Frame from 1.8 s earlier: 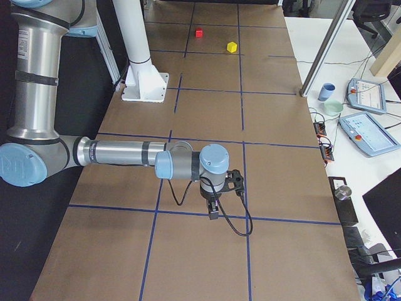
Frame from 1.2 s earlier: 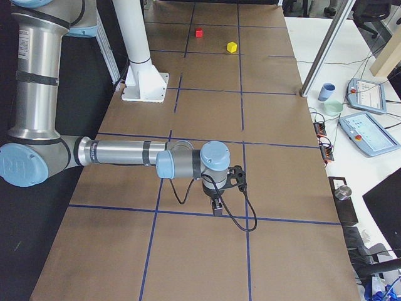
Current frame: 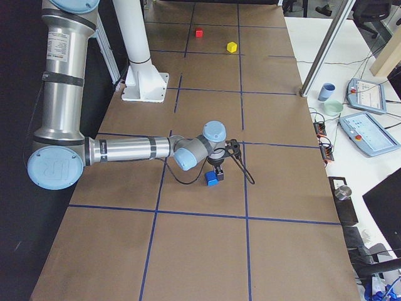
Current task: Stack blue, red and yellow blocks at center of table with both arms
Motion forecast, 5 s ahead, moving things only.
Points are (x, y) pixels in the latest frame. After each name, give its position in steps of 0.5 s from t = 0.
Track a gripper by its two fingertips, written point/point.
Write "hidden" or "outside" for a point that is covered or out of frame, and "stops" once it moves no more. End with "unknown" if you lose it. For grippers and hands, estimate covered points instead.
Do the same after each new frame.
blue block: (211, 179) (211, 179) (217, 158) (223, 136) (229, 115) (224, 99) (219, 82) (218, 85) stops
robot's right gripper: (214, 163)/(219, 179) (209, 170)/(214, 186) (209, 172)/(213, 185) (221, 150)/(223, 159) (227, 106)/(227, 113) (222, 81)/(221, 87) (218, 81)/(217, 86) (217, 85)/(217, 90) (219, 80)/(218, 88) (230, 72)/(229, 82) (240, 94)/(244, 107)

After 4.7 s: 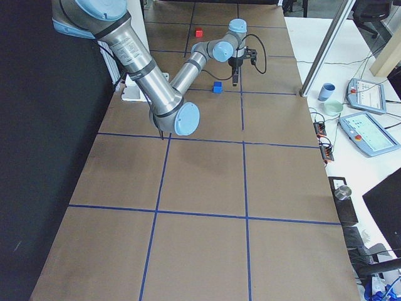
red block: (199, 33) (199, 33) (199, 33) (199, 33) (199, 33) (199, 33) (199, 33) (199, 33) (200, 36) (203, 40) (206, 45)
robot's left gripper: outside/(218, 3) outside/(225, 1) outside/(227, 1) outside/(224, 3) (219, 10)/(216, 15) (209, 17)/(208, 22) (204, 25)/(205, 31) (201, 29)/(201, 36) (200, 33)/(201, 36) (202, 36)/(202, 39) (209, 47)/(208, 50)
robot's right gripper: (234, 75)/(234, 86) (239, 108)/(244, 122) (212, 161)/(221, 179) (185, 187)/(191, 208) (185, 188)/(190, 209) stops

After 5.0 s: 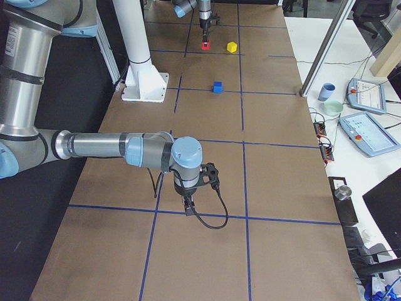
red block: (206, 45) (214, 60) (223, 75) (221, 77) (218, 79) stops
robot's left gripper: (209, 47)/(208, 50) (218, 61)/(217, 65) (226, 73)/(225, 78) (221, 79)/(220, 84) (219, 80)/(218, 85) (219, 80)/(218, 85) (220, 76)/(219, 85) (229, 64)/(228, 71) (239, 43)/(233, 49) (239, 37)/(231, 42) (239, 41)/(231, 45)

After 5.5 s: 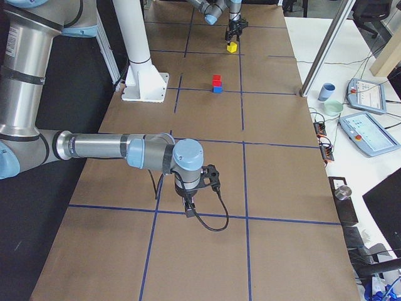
yellow block: (232, 47) (232, 46) (233, 45) (233, 45) (229, 49) (225, 55) (222, 63) (219, 70) (218, 73) stops
robot's left gripper: (239, 43)/(230, 47) (236, 46)/(228, 50) (236, 49)/(232, 51) (235, 46)/(234, 49) (229, 50)/(229, 54) (221, 60)/(221, 65) (219, 70)/(219, 75) stops

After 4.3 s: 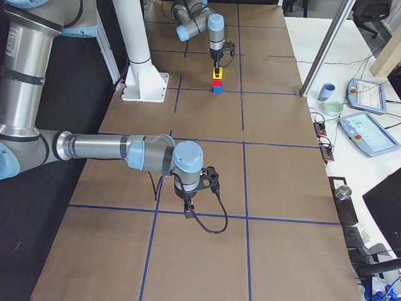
robot's left gripper: (219, 72)/(219, 78) (219, 72)/(219, 78) (219, 69)/(219, 77) (225, 54)/(223, 63) (235, 27)/(232, 33) outside/(232, 6) outside stops

